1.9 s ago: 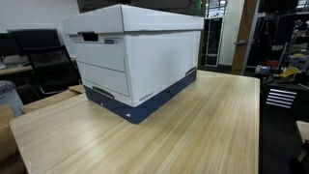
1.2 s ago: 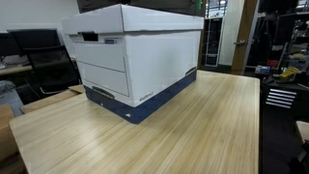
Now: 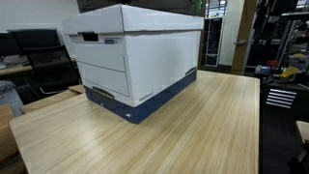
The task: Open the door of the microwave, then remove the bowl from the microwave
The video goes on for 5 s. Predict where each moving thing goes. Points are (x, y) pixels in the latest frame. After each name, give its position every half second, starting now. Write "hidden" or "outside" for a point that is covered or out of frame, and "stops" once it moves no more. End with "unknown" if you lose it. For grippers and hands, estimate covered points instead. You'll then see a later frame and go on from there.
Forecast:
black microwave door: (140, 5) (140, 5) (140, 5) (140, 5) (140, 5) (140, 5) (140, 5) (140, 5) (149, 5) (166, 4) (181, 3)

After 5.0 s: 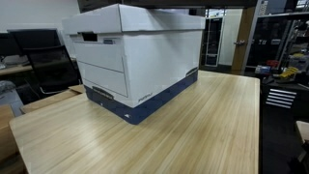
black microwave door: (181, 3) (182, 3) (182, 3) (182, 3) (182, 3) (184, 3) (182, 2) (173, 1) (164, 1) (154, 1) (151, 1)

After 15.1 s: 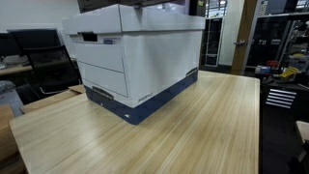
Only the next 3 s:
red and white paper bowl: hidden hidden (176, 1) (182, 3) (190, 6) (193, 8) (196, 9)

